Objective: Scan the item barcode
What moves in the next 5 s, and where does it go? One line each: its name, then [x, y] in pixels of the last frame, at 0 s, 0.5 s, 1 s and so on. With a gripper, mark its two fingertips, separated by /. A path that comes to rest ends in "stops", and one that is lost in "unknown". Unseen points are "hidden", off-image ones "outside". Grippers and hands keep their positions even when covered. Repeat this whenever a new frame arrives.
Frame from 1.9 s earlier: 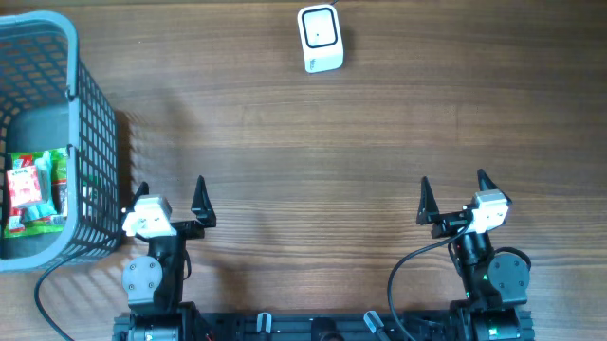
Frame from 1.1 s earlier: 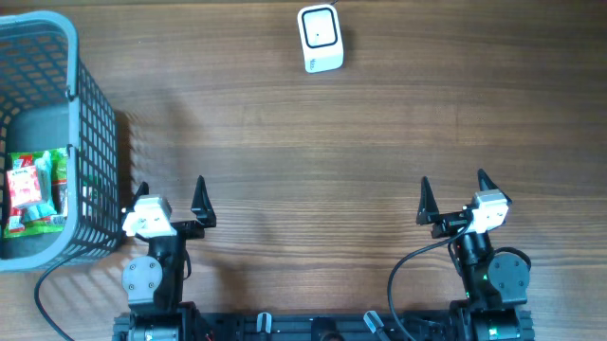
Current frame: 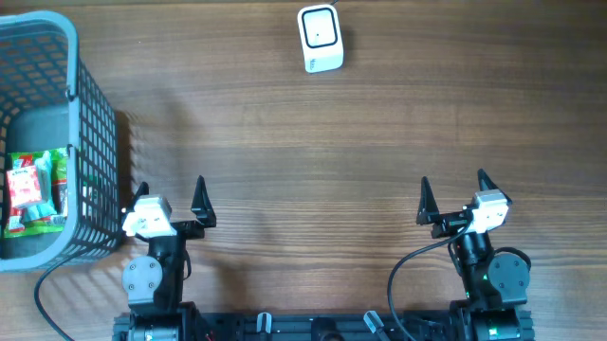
robot's left gripper: [148, 183]/[198, 178] [148, 183]/[198, 178] [148, 183]/[198, 178] [148, 183]/[198, 178] [148, 183]/[198, 178] [148, 183]/[198, 178] [156, 185]/[205, 183] [145, 197]/[200, 193] [102, 104]/[168, 95] outside/[17, 91] outside/[6, 143]

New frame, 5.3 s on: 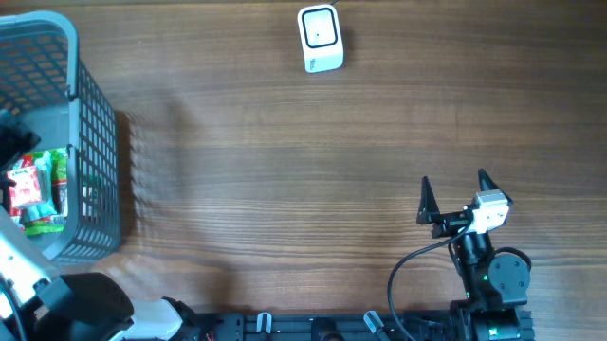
green-lidded jar: [87, 195] [87, 195] [87, 195] [87, 195] [87, 195] [87, 195] [87, 195] [86, 195] [74, 191] [59, 186] hidden
robot's left gripper: outside/[25, 143] [18, 190]/[66, 159] [26, 173]/[74, 149] [38, 182]/[85, 164] [62, 198]/[105, 183] [77, 191]/[111, 179] [76, 191]/[110, 179] [74, 202]/[108, 190] [76, 203]/[102, 193] [7, 154]/[39, 143] outside

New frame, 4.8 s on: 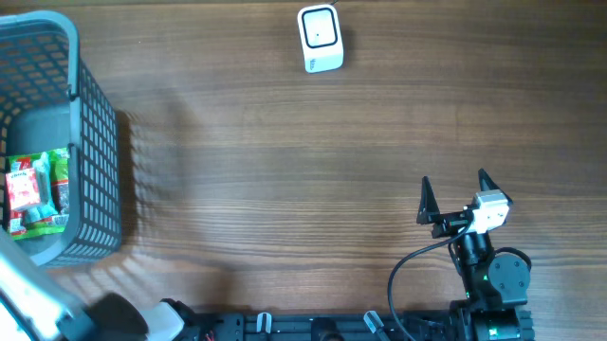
green-lidded jar: hidden [40, 74] [180, 113] [283, 157] [325, 186] stops
robot's left gripper: outside [25, 62]/[65, 55] [169, 100]/[204, 99] [275, 155]/[302, 154] [314, 179]/[339, 181] [308, 177]/[350, 180] [314, 167]/[356, 170] [307, 143]/[352, 149] [281, 159]/[302, 160] [279, 177]/[279, 177] [293, 187]/[293, 187]

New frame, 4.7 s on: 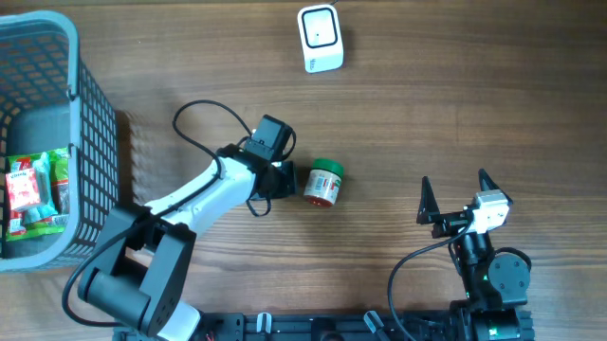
robot's left gripper: [285, 187]/[285, 187] [300, 191]/[300, 191] [311, 199]/[313, 199] [301, 198]/[303, 197] [238, 112]/[258, 110] [20, 39]/[85, 19] outside outside/[31, 157] [9, 200]/[55, 175] [18, 200]/[56, 179] [31, 190]/[38, 186]

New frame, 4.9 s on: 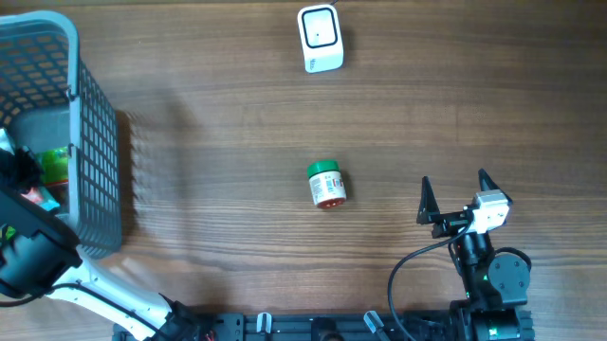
small pink and white pack: [25, 187] hidden hidden [211, 119] [268, 169] [275, 179] [266, 181] [256, 184] [252, 182] [209, 178] [209, 178]
teal packet: [37, 185] hidden hidden [224, 98] [276, 167] [283, 178] [286, 178] stops
red stick packet: hidden hidden hidden [205, 106] [263, 163] [270, 174] stops
robot's left gripper: [31, 190]/[39, 186] outside outside [192, 84]/[203, 83] [277, 169]/[284, 169] [278, 176]/[285, 176] [267, 173]/[302, 173] [257, 168]/[299, 166] [255, 163]/[299, 159] [251, 140]/[289, 136] [58, 49]/[114, 16]

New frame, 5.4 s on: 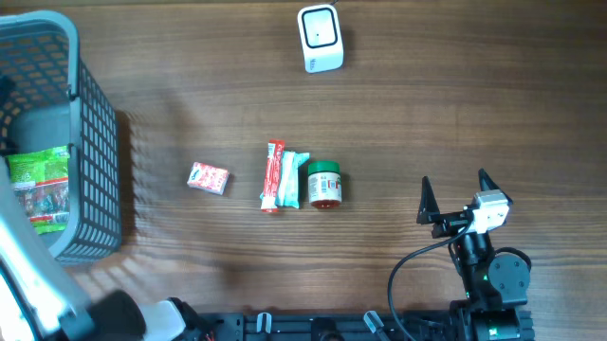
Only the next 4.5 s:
green candy bag: [40, 192] [40, 192] [40, 192] [40, 192] [38, 195] [28, 165] [26, 112] [117, 120] [189, 154] [189, 168]
robot's left gripper: outside [10, 180]/[56, 150] [45, 205]/[88, 180] [49, 199]/[72, 186] [41, 208]/[57, 196] [44, 192]/[44, 192] outside [148, 121]/[148, 121] [209, 157]/[209, 157] [186, 170]/[186, 170]

